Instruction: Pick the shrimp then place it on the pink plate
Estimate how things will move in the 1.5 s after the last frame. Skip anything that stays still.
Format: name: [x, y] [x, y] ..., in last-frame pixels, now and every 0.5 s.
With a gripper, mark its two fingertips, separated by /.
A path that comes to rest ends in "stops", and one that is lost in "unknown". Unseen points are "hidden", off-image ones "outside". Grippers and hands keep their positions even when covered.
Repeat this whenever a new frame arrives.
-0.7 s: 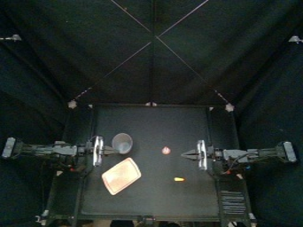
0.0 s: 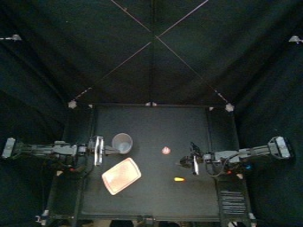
right gripper: [176, 164]/[176, 164] [177, 164]/[177, 172] [176, 173]/[177, 182] [176, 173]/[176, 182]

